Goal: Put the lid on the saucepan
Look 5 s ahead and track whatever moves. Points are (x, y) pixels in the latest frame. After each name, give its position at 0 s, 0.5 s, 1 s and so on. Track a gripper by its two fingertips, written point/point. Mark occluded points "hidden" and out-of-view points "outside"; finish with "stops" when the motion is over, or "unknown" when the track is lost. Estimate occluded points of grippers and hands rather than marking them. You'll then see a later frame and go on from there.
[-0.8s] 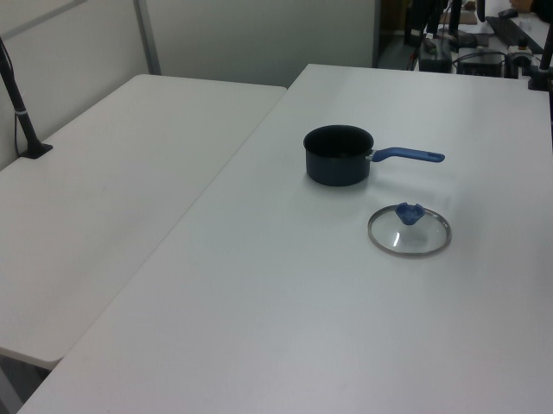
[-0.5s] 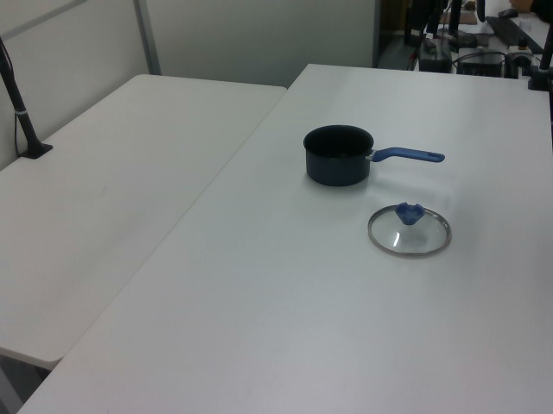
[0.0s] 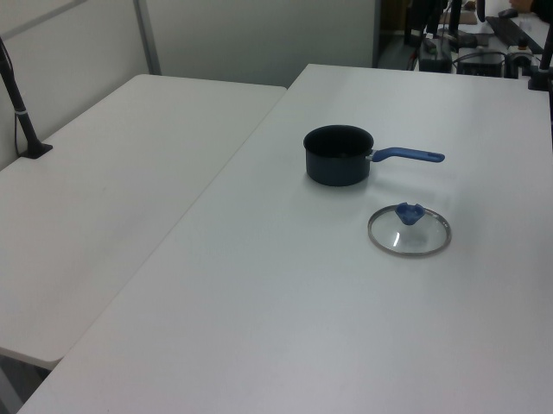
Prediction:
glass lid with blue knob: (410, 229) (410, 229) (410, 229) (410, 229) (410, 229) (409, 233) (406, 224) (387, 158) (363, 114) (345, 128) (336, 137)
gripper: (431, 33)/(415, 47) (434, 60)/(433, 76) (432, 139)/(428, 163) (414, 182)/(411, 207) (410, 200)/(408, 226) (412, 216)/(410, 234) (409, 208)/(407, 225) (394, 146)/(388, 161) (373, 99)/(361, 110) (351, 113)/(336, 123) (345, 129)/(330, 138)

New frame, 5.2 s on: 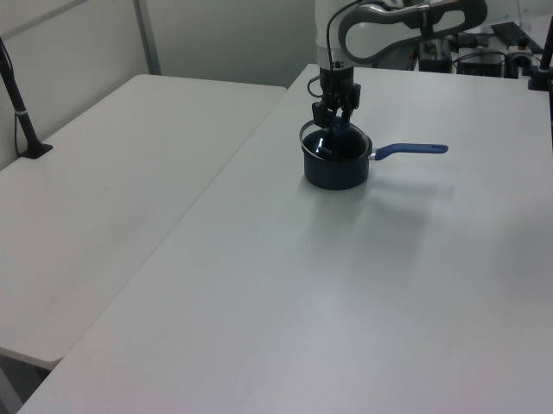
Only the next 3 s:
glass lid with blue knob: (334, 139) (342, 142) stops
gripper: (345, 129)/(330, 138) (352, 131)/(336, 141) (356, 135)/(337, 145) (360, 132)/(333, 145) (379, 92)/(349, 103) (449, 38)/(422, 53) (436, 31)/(418, 45)

